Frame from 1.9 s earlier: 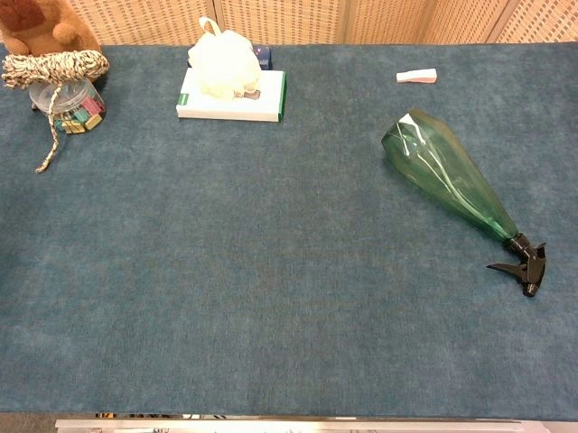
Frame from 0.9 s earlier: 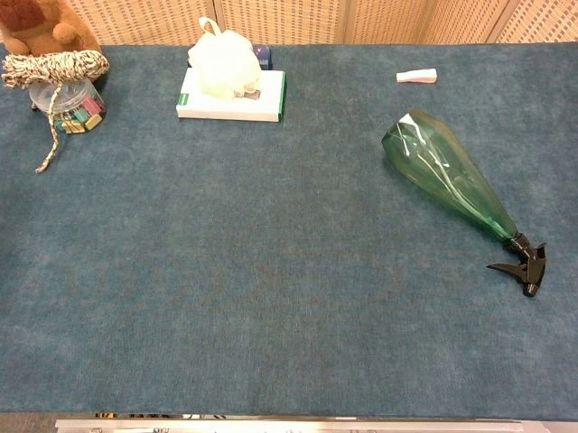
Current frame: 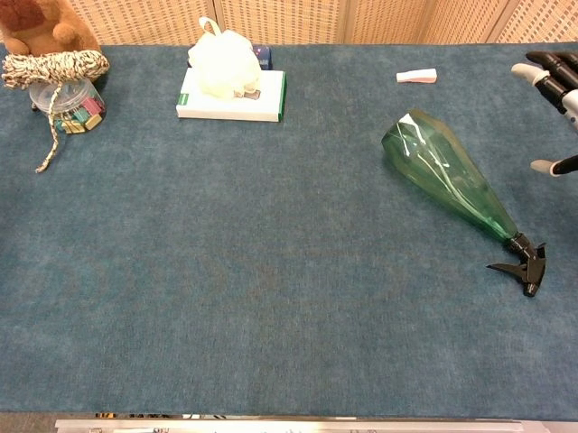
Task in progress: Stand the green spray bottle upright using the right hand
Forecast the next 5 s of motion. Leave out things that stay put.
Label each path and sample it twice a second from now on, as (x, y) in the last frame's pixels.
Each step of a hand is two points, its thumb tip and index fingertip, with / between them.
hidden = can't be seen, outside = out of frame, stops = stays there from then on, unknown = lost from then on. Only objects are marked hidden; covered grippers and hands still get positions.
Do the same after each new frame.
green spray bottle: (457, 185) (457, 185) (457, 185) (445, 189) (424, 195) (406, 200) (396, 201) (392, 201) (397, 201) stops
right robot hand: (532, 165)/(512, 69) (518, 178)/(494, 88) (502, 194)/(471, 110) (486, 202)/(452, 120) (465, 211)/(433, 125) (441, 219)/(413, 131) (425, 227)/(398, 137) (415, 233)/(388, 141) (448, 229)/(418, 129) (497, 126)/(441, 81) (462, 36)/(404, 42)

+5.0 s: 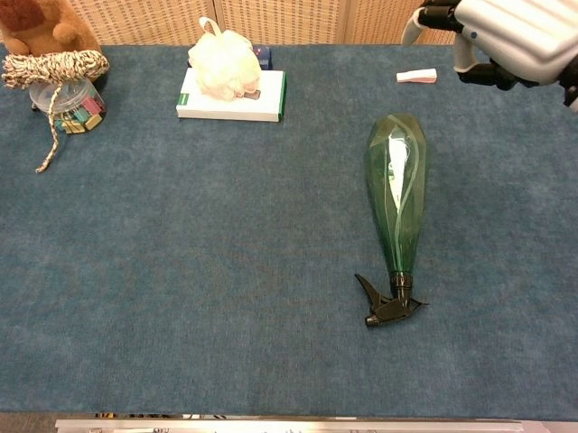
green spray bottle: (396, 202) (396, 202) (396, 202) (396, 202) (397, 202) (400, 204) (412, 212) (420, 217) stops
right robot hand: (462, 36)/(404, 42) (421, 54)/(389, 79) (400, 76)/(377, 102) (382, 89)/(365, 113) (384, 100)/(369, 125) (409, 104)/(393, 128) (433, 113)/(416, 138) (463, 113)/(443, 141) (481, 97)/(448, 114) (467, 179)/(407, 126) (450, 216)/(383, 170)

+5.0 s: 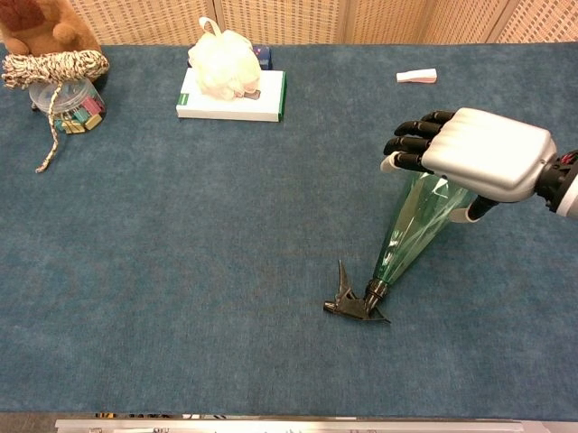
green spray bottle: (419, 216) (419, 216) (419, 216) (420, 216) (419, 216) (421, 217) (424, 214) (433, 194) (441, 160) (428, 113) (440, 94)
right robot hand: (450, 216)/(383, 170) (446, 219)/(380, 179) (449, 223)/(385, 187) (447, 227)/(384, 196) (443, 233)/(384, 204) (443, 236)/(388, 212) (444, 237)/(393, 213) (451, 224)/(403, 194) (455, 186)/(422, 142) (435, 155)/(420, 91) (438, 136)/(430, 80)

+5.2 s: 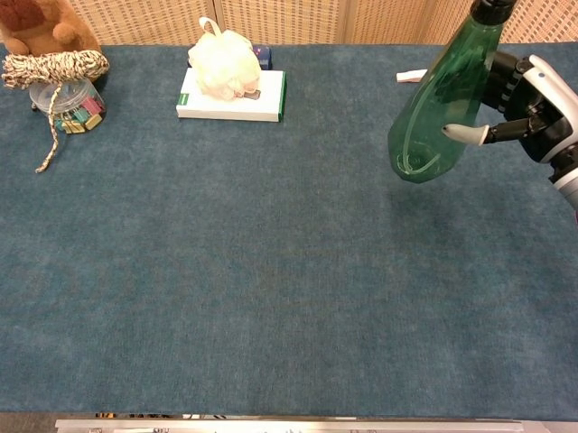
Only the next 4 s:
green spray bottle: (447, 90) (443, 115) (439, 125) (446, 133) (453, 136) stops
right robot hand: (443, 130)/(435, 79) (439, 146)/(432, 105) (435, 155)/(430, 114) (443, 167)/(435, 118) (451, 172)/(452, 95) (478, 167)/(489, 64) outside outside outside

